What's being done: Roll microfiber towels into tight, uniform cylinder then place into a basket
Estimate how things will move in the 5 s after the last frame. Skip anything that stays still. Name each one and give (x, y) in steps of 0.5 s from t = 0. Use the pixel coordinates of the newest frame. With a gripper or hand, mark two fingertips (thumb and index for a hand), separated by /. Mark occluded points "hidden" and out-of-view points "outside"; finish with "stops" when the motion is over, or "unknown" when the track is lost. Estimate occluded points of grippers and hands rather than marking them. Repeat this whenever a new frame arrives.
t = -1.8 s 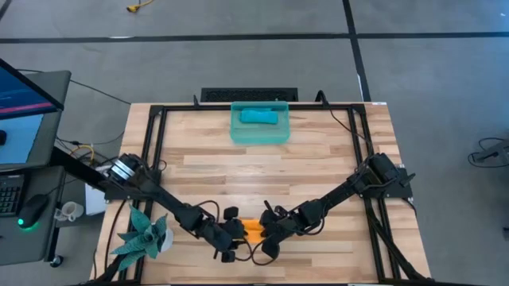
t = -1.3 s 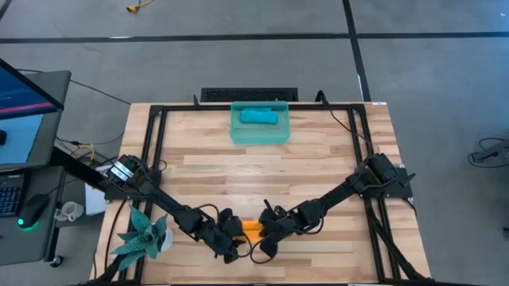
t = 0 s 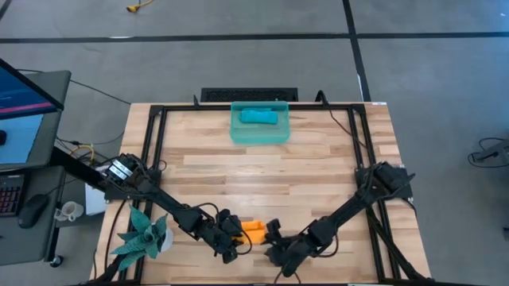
orange microfiber towel: (248, 232) (248, 232) (247, 232) (245, 233) (240, 234) (238, 238) stops
robot's left gripper: (238, 238)/(239, 244) (238, 238)/(239, 244) (238, 237)/(238, 245) (232, 234)/(232, 242) (223, 231)/(222, 239) (216, 231)/(214, 239) (223, 242)/(221, 249) (229, 245)/(227, 252) (231, 233)/(230, 240) (229, 244)/(227, 250) (228, 236)/(227, 242)
robot's right gripper: (264, 254)/(261, 243) (264, 244)/(260, 233) (261, 239)/(261, 232) (258, 244)/(259, 243) (257, 248)/(257, 246) (257, 249)/(257, 248) stops

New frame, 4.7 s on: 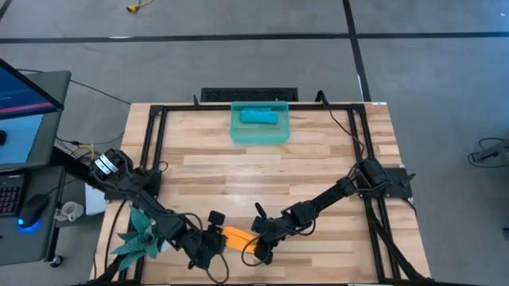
robot's right gripper: (256, 252)/(256, 251) (256, 252)/(256, 251) (256, 254)/(258, 251) (257, 256)/(259, 253) (257, 255)/(258, 252) (257, 255)/(258, 252) (257, 255)/(258, 252) (259, 258)/(260, 255) (257, 262)/(258, 255) (258, 259)/(258, 250) (253, 267)/(253, 260)

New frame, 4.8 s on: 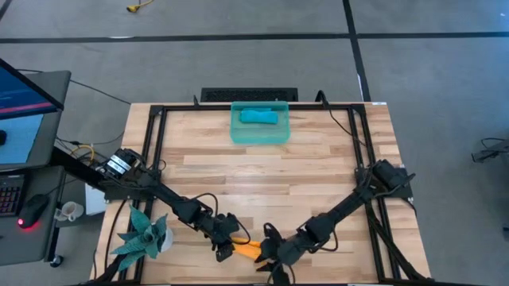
orange microfiber towel: (247, 249) (247, 246) (246, 243) (246, 239) (243, 238) (244, 238) (245, 237) stops
robot's left gripper: (231, 247)/(232, 249) (232, 247)/(232, 249) (232, 247)/(232, 249) (233, 245)/(234, 250) (230, 242)/(229, 248) (232, 239)/(231, 247) (238, 239)/(238, 246) (233, 237)/(234, 243) stops
robot's right gripper: (255, 270)/(254, 261) (253, 257)/(254, 251) (253, 247)/(255, 243) (256, 239)/(259, 236) (258, 238)/(259, 236) (258, 237)/(259, 236) (258, 237)/(259, 237) (258, 238)/(258, 237) (257, 240)/(259, 238) (256, 242)/(258, 238) (269, 236)/(271, 230)

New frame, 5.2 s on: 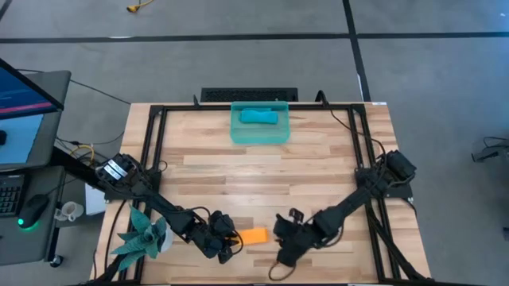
orange microfiber towel: (249, 237) (248, 237) (247, 237) (245, 238) (244, 238) (244, 240) (243, 241) (243, 242) (245, 235) (248, 205) (250, 171)
robot's left gripper: (232, 238)/(234, 243) (232, 237)/(234, 243) (233, 237)/(234, 243) (233, 237)/(235, 243) (234, 234)/(235, 241) (230, 227)/(230, 234) (233, 227)/(233, 238) (235, 237)/(235, 244) (238, 238)/(237, 239) (241, 212)/(241, 213) (245, 176)/(245, 177)
robot's right gripper: (275, 239)/(276, 234) (261, 234)/(264, 224) (253, 237)/(256, 225) (257, 242)/(259, 233) (259, 243)/(259, 241) (259, 243)/(259, 241) (258, 243)/(259, 242) (258, 243)/(259, 241) (258, 236)/(258, 235) (258, 206)/(258, 205) (258, 173)/(259, 171)

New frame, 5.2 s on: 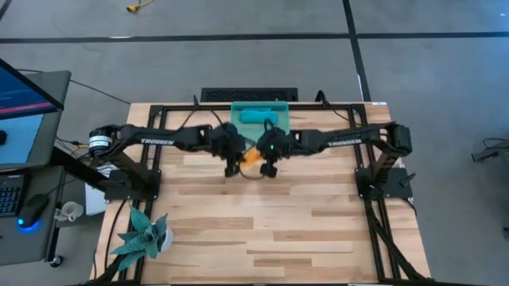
orange microfiber towel: (251, 157) (253, 131) (257, 123) (257, 124) (257, 125) (258, 129) stops
robot's left gripper: (247, 159)/(247, 160) (248, 124)/(248, 124) (248, 119)/(248, 120) (246, 122)/(247, 124) (243, 118)/(244, 124) (245, 114)/(246, 121) (242, 119)/(243, 126) (232, 138)/(233, 145) (214, 165)/(215, 171) (204, 173)/(204, 174) (197, 170)/(197, 170)
robot's right gripper: (259, 157)/(260, 155) (261, 128)/(262, 127) (266, 123)/(266, 122) (266, 126)/(267, 125) (267, 128)/(269, 121) (269, 129)/(272, 118) (276, 129)/(279, 117) (282, 155)/(284, 141) (293, 161)/(294, 146) (308, 161)/(309, 146) (323, 163)/(324, 149)

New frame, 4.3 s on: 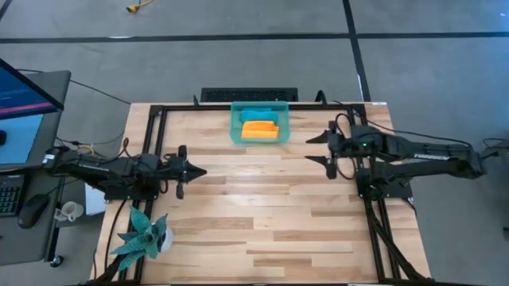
human hand: outside outside outside outside outside outside outside outside (0, 282)/(2, 273) (17, 213)/(30, 199) (16, 214)/(29, 202)
robot's left gripper: (207, 171)/(207, 171) (199, 171)/(199, 171) (198, 168)/(198, 168) (197, 176)/(197, 176) stops
robot's right gripper: (304, 157)/(305, 142) (316, 165)/(316, 151) (327, 165)/(326, 151) (318, 171)/(317, 157) stops

